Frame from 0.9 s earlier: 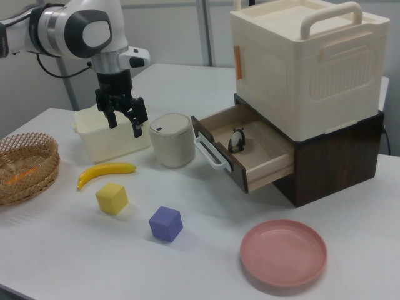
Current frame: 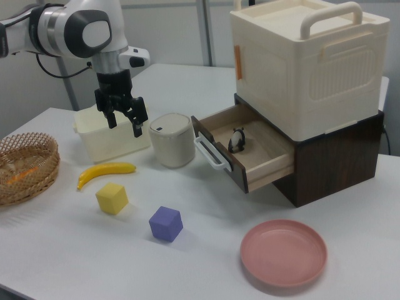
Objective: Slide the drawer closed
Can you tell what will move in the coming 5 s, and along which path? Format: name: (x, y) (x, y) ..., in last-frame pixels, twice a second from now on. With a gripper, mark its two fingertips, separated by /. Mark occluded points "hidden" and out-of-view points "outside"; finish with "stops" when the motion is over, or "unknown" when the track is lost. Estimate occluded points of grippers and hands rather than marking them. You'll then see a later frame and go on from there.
wooden drawer with white handle: (244, 144) (244, 144) (244, 144) (244, 144) (245, 143) (247, 143) (258, 137) (273, 130) (289, 122) stops
gripper: (138, 136)/(115, 128) (134, 138)/(120, 133) (128, 137)/(126, 136) (130, 140)/(129, 140) (166, 162)/(166, 162) (203, 166)/(203, 166) (220, 154)/(219, 154) (239, 147)/(238, 147) (251, 140)/(251, 140) (237, 133)/(236, 133) (158, 132)/(153, 130)

